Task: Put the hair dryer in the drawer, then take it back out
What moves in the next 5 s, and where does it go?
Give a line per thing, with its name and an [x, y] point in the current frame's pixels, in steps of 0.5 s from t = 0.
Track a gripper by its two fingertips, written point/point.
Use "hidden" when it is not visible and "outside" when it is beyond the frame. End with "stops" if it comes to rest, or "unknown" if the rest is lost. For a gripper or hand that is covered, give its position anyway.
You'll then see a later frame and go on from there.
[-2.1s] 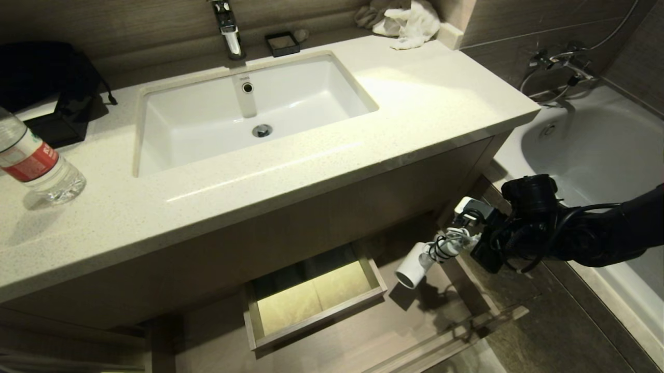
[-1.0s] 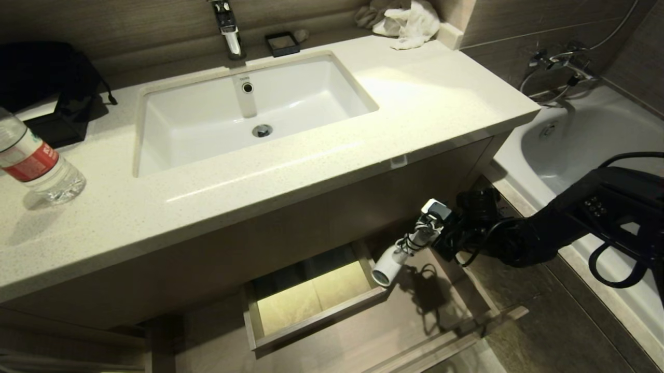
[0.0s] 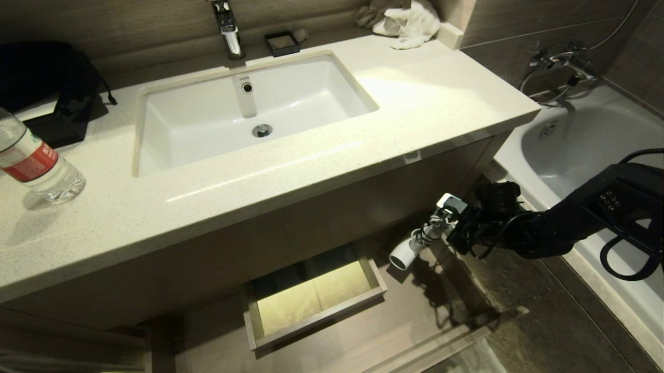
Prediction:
white corded hair dryer: [419, 243] [417, 248] [415, 254] [417, 268] [437, 282] [443, 286] stops
robot's right gripper: [443, 227]/[446, 224] [442, 229]/[445, 226] [439, 236]/[442, 234] [439, 251]/[443, 245] [435, 261]/[448, 242] [445, 267]/[462, 243] [475, 269]/[485, 253] [499, 272]/[500, 271] [508, 284]/[511, 280] [501, 299]/[515, 281] [493, 299]/[511, 277]

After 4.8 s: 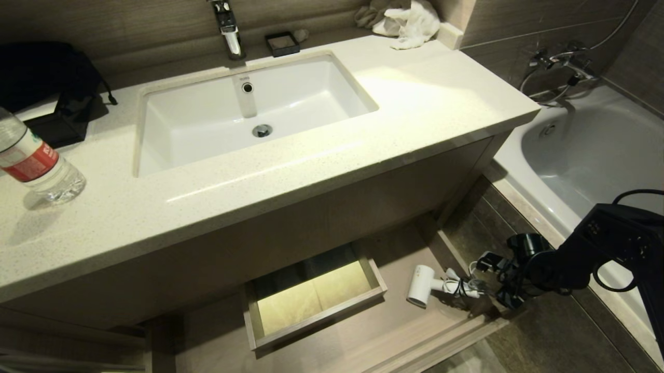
white corded hair dryer: [443, 286] [443, 286] [441, 286] [437, 285] [430, 283] [420, 282] [411, 287] [412, 287] [417, 291] [420, 294] [423, 296]
robot's right gripper: [495, 299]/[513, 278] [491, 297]/[508, 277] [496, 285]/[496, 285] [483, 278]/[483, 277] [472, 270]/[472, 270] [456, 268]/[456, 268] [442, 273]/[443, 272] [445, 275]/[446, 274] [452, 277]/[452, 276] [451, 285]/[458, 274] [457, 278]/[458, 278]

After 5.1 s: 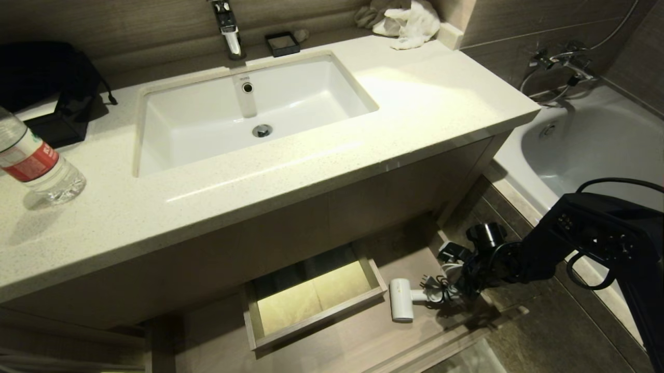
robot's right gripper: [458, 278]/[459, 278] [479, 285]/[484, 279] [481, 288]/[497, 272] [476, 285]/[496, 266] [472, 285]/[494, 265] [476, 281]/[488, 270] [481, 277]/[482, 276] [474, 275]/[474, 275] [472, 271]/[472, 271] [470, 275]/[482, 262] [477, 275]/[491, 262]

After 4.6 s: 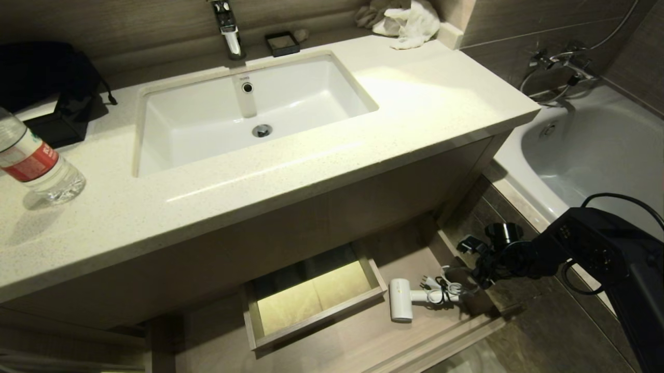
robot's right gripper: [470, 276]/[484, 262] [479, 273]/[491, 263] [494, 269]/[495, 268] [492, 270]/[493, 269] [486, 270]/[486, 270] [476, 268]/[477, 267] [466, 268]/[467, 268] [467, 263]/[468, 263] [482, 271]/[483, 271] [485, 276]/[486, 275] [482, 278]/[483, 277]

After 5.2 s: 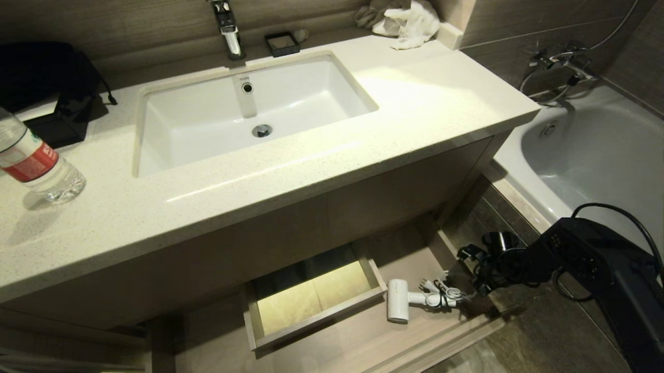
robot's right gripper: [477, 278]/[478, 277] [468, 272]/[469, 272] [475, 259]/[475, 259] [493, 249]/[493, 248] [529, 260]/[530, 259] [603, 301]/[605, 300] outside outside outside outside outside

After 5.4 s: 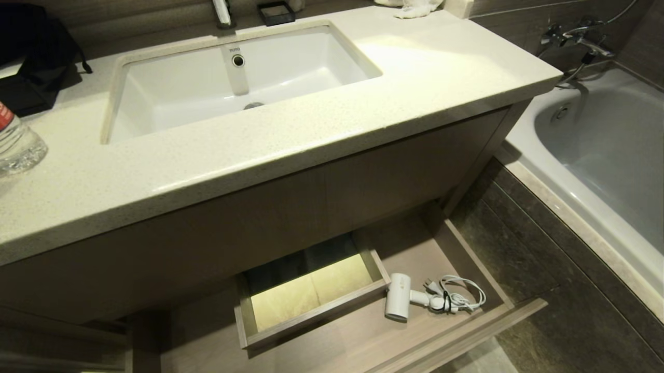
white corded hair dryer: [428, 297] [433, 293] [434, 292] [442, 290] [454, 287] [455, 287] [442, 279] [430, 271] stops

